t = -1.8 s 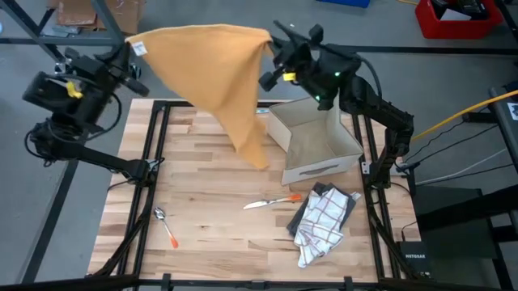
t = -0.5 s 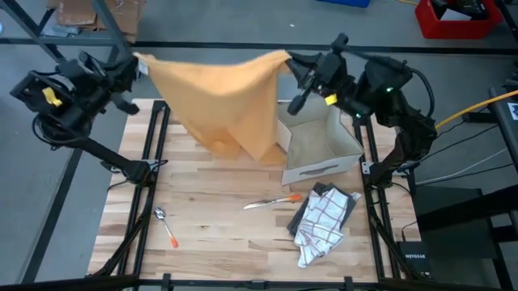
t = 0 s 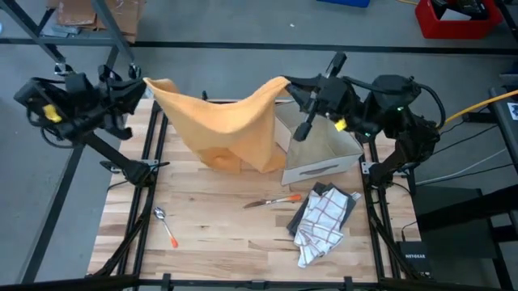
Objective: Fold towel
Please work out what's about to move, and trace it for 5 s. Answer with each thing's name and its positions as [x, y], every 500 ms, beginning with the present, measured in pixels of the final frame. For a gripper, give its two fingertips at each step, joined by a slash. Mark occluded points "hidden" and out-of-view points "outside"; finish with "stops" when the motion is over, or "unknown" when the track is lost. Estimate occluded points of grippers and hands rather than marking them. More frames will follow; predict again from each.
orange towel: [226, 127] [222, 124] [219, 125] [218, 128] [217, 132] [215, 145] [220, 144] [225, 142] [226, 136] [227, 125] [227, 128]
robot's left gripper: [156, 80]/[156, 80] [140, 73]/[140, 73] [140, 74]/[140, 74] [143, 77]/[143, 77] [136, 84]/[136, 84] [119, 103]/[119, 103] [108, 91]/[108, 91] [141, 71]/[141, 71] [154, 73]/[154, 73] stops
robot's right gripper: [278, 79]/[278, 78] [285, 70]/[285, 70] [286, 70]/[287, 69] [285, 73]/[285, 72] [287, 89]/[288, 88] [302, 124]/[302, 123] [313, 103]/[313, 102] [293, 83]/[293, 82] [276, 64]/[276, 63] [274, 38]/[274, 38] [276, 43]/[277, 43]

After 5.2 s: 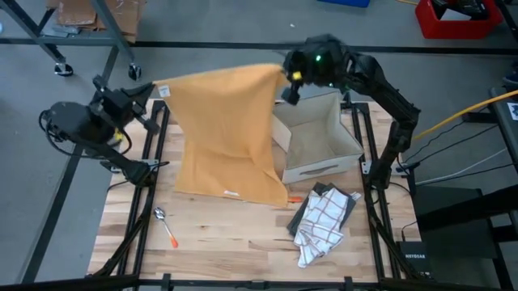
orange towel: [227, 133] [228, 135] [230, 140] [231, 158] [229, 167] [229, 174] [231, 183] [231, 186] [233, 184] stops
beige fabric bin: [314, 139] [314, 139] [314, 139] [314, 139] [314, 139] [314, 139] [314, 139] [314, 139] [313, 136] [312, 126] [312, 126]
robot's left gripper: [159, 83]/[159, 83] [167, 102]/[167, 102] [152, 93]/[152, 93] [172, 144]/[172, 144] [164, 174]/[164, 174] [162, 197]/[162, 197] [159, 214]/[159, 214] [170, 200]/[170, 201] [181, 175]/[181, 175] [180, 156]/[180, 156] [185, 158]/[185, 158]
robot's right gripper: [279, 68]/[279, 67] [286, 85]/[287, 84] [284, 69]/[285, 69] [287, 112]/[288, 112] [282, 163]/[282, 163] [281, 208]/[282, 208] [288, 223]/[288, 222] [286, 221]/[287, 220] [279, 184]/[279, 184] [278, 162]/[278, 162] [278, 165]/[280, 164]

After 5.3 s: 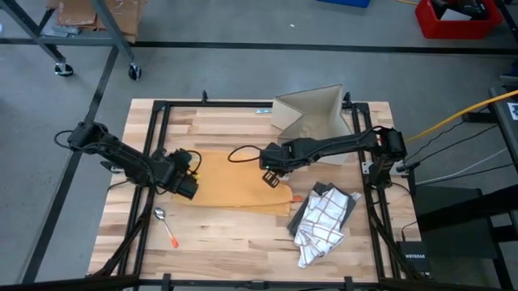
orange towel: [235, 181] [235, 181] [235, 181] [235, 181] [228, 177] [217, 170] [216, 168] [216, 168] [215, 183] [214, 195] [210, 195]
knife with orange handle: [274, 200] [274, 200] [274, 200] [274, 200] [274, 200] [274, 200] [274, 200] [274, 200] [275, 205] [280, 210] [282, 211]
robot's left gripper: [181, 156]/[183, 158] [177, 155]/[185, 159] [177, 155]/[186, 158] [202, 187]/[209, 192] [190, 200]/[198, 203] [176, 170]/[184, 173] [229, 182]/[234, 188] [247, 184]/[251, 190] [238, 214]/[241, 220] [211, 235]/[210, 243] [204, 230]/[203, 236]
robot's right gripper: [276, 167]/[278, 165] [274, 170]/[280, 163] [275, 168]/[281, 159] [279, 173]/[284, 163] [278, 179]/[282, 169] [264, 193]/[267, 182] [266, 185]/[265, 173] stops

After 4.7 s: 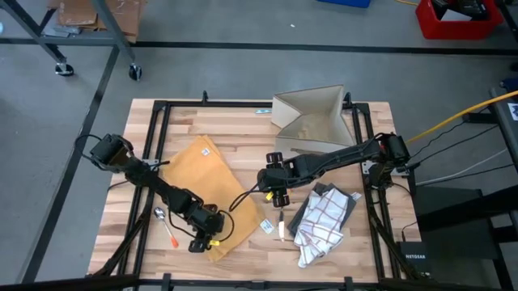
orange towel: [213, 196] [209, 195] [211, 198] [211, 198] [211, 198] [215, 200] [219, 202] [223, 201] stops
robot's left gripper: [210, 233]/[208, 241] [203, 230]/[202, 234] [212, 239]/[213, 243] [217, 246]/[216, 254] [211, 244]/[212, 248] [203, 236]/[203, 237] [201, 222]/[201, 222] [207, 237]/[207, 237] [204, 245]/[205, 254] [208, 252]/[207, 263] [211, 248]/[210, 259]
robot's right gripper: [268, 186]/[267, 175] [264, 192]/[263, 181] [264, 203]/[261, 191] [260, 219]/[254, 208] [246, 217]/[241, 206] [251, 230]/[248, 220] [245, 241]/[243, 230] [244, 234]/[241, 222] [256, 255]/[250, 244] [254, 250]/[249, 239] [250, 242]/[246, 231]

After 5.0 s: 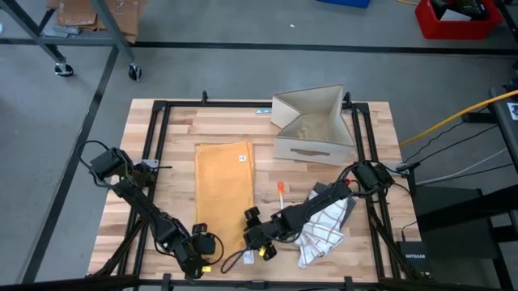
orange towel: [224, 200] [223, 199] [227, 204] [230, 209] [231, 210] [231, 212] [226, 197] [224, 187] [224, 184] [219, 179] [217, 177]
robot's left gripper: [211, 248]/[210, 259] [211, 248]/[211, 256] [212, 252]/[212, 252] [212, 265]/[212, 265] [214, 284]/[214, 284] [221, 259]/[221, 259] [214, 219]/[214, 220] [210, 194]/[211, 194] [212, 186]/[212, 187] [207, 178]/[208, 179] [198, 175]/[204, 181]
robot's right gripper: [250, 242]/[246, 231] [247, 235]/[244, 225] [250, 238]/[249, 236] [254, 250]/[254, 248] [260, 262]/[260, 261] [257, 227]/[257, 227] [251, 196]/[251, 195] [249, 178]/[249, 177] [250, 175]/[251, 169] stops

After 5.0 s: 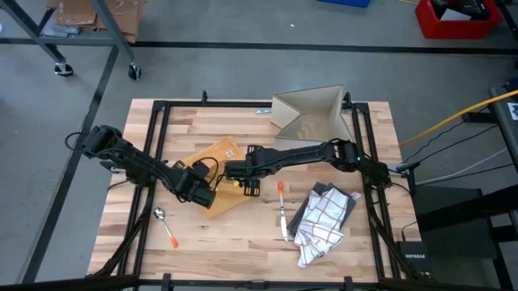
orange towel: [217, 177] [217, 177] [217, 177] [217, 177] [217, 177] [217, 177] [217, 177] [228, 185] [229, 202] [225, 211] [217, 204]
robot's left gripper: [198, 175]/[204, 181] [199, 178]/[205, 183] [215, 210]/[219, 216] [212, 213]/[217, 220] [212, 213]/[216, 220] [213, 215]/[214, 217] [213, 215]/[214, 217] [216, 225]/[216, 225] [218, 252]/[218, 253] [204, 240]/[204, 240] [196, 209]/[196, 209]
robot's right gripper: [249, 178]/[251, 165] [254, 187]/[251, 174] [255, 201]/[251, 189] [252, 202]/[247, 190] [254, 202]/[250, 191] [250, 199]/[248, 192] [247, 198]/[246, 194] [256, 209]/[256, 208] [262, 231]/[262, 231] [246, 215]/[246, 214] [236, 185]/[236, 185]

